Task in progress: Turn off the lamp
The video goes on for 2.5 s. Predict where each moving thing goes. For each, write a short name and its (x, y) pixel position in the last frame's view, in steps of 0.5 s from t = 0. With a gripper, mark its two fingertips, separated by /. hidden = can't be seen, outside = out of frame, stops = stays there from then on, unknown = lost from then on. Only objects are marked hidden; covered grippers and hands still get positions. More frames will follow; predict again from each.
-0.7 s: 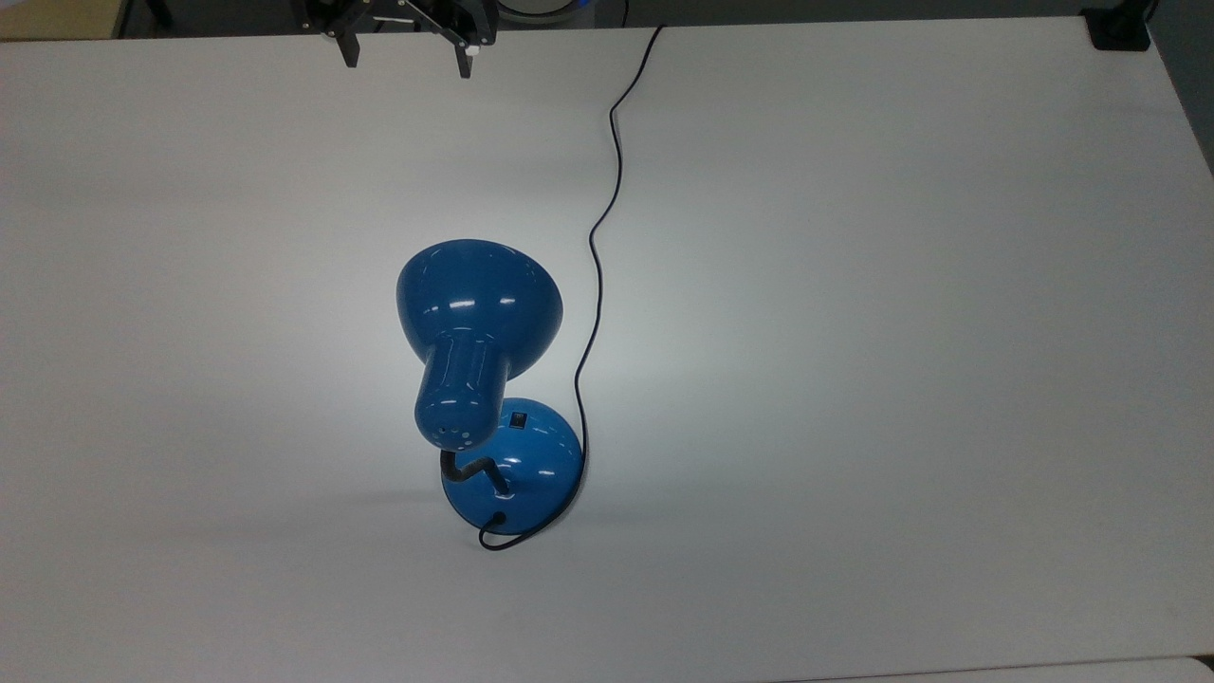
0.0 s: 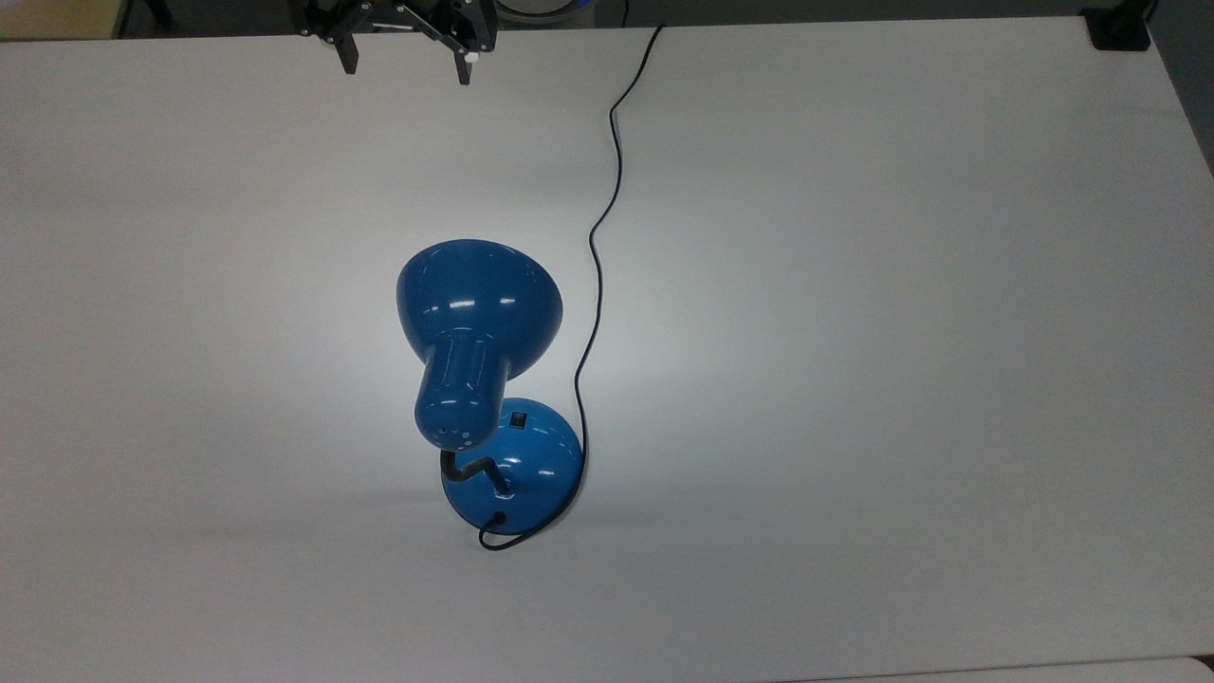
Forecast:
robot gripper: (351, 72)/(465, 83) (405, 166)/(490, 170) (481, 301)/(501, 301) (509, 392)/(516, 392) (516, 418)/(524, 418) (517, 422)/(524, 422)

